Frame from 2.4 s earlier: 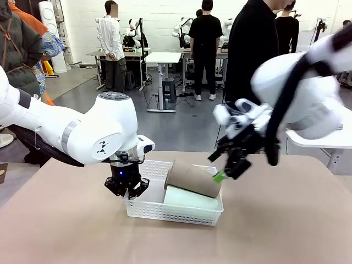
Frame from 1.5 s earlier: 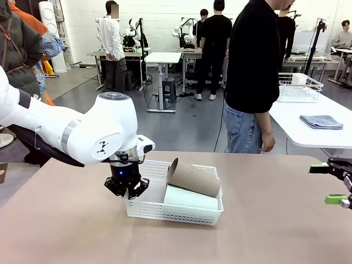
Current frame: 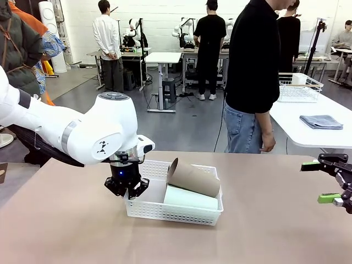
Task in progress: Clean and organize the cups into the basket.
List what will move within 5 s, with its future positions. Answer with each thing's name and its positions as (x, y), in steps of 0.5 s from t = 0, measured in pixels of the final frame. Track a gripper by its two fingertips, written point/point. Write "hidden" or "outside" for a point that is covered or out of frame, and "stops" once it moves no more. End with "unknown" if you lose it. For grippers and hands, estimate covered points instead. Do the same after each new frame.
white plastic basket: (174, 193) (174, 193) (174, 193) (174, 193) (174, 193) (174, 193) (174, 193) (150, 192) (111, 191) (95, 191) (80, 190)
brown cup: (193, 178) (193, 178) (193, 178) (193, 178) (193, 178) (193, 178) (192, 178) (169, 178) (130, 176) (114, 176) (99, 176)
pale mint cup: (190, 202) (190, 202) (190, 202) (190, 202) (190, 202) (190, 202) (190, 202) (165, 201) (123, 198) (106, 198) (89, 198)
beige cup: (192, 179) (192, 179) (192, 179) (192, 179) (192, 179) (192, 179) (191, 179) (170, 178) (133, 175) (119, 175) (105, 175)
robot's left gripper: (131, 204)/(130, 204) (131, 204)/(130, 204) (131, 204)/(130, 204) (131, 204)/(130, 204) (131, 204)/(130, 204) (131, 204)/(130, 204) (131, 204)/(130, 204) (118, 207)/(116, 207) (49, 204)/(48, 204) (27, 202)/(25, 202) (32, 202)/(30, 202)
robot's right gripper: (302, 169)/(318, 198) (309, 176)/(328, 198) (321, 199)/(340, 196) (326, 199)/(337, 194) (332, 210)/(343, 196) outside outside stops

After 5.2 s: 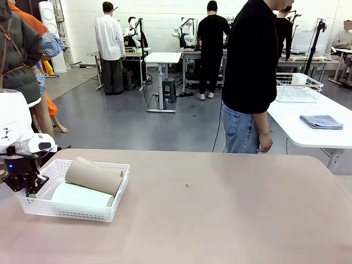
white plastic basket: (74, 190) (66, 188) stops
brown cup: (93, 176) (85, 174) stops
pale mint cup: (82, 198) (74, 196) stops
beige cup: (99, 175) (92, 173) stops
robot's left gripper: (32, 202)/(30, 201) (21, 200)/(20, 200) (31, 200)/(11, 198) (35, 198)/(11, 196) (36, 198)/(10, 195) (35, 197)/(9, 195) (28, 184)/outside (4, 161)/outside (7, 165)/outside (3, 153)/outside outside

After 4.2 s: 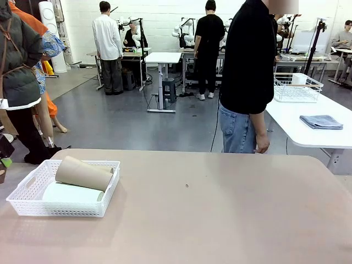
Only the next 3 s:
robot's left gripper: (8, 165)/outside outside outside outside outside stops

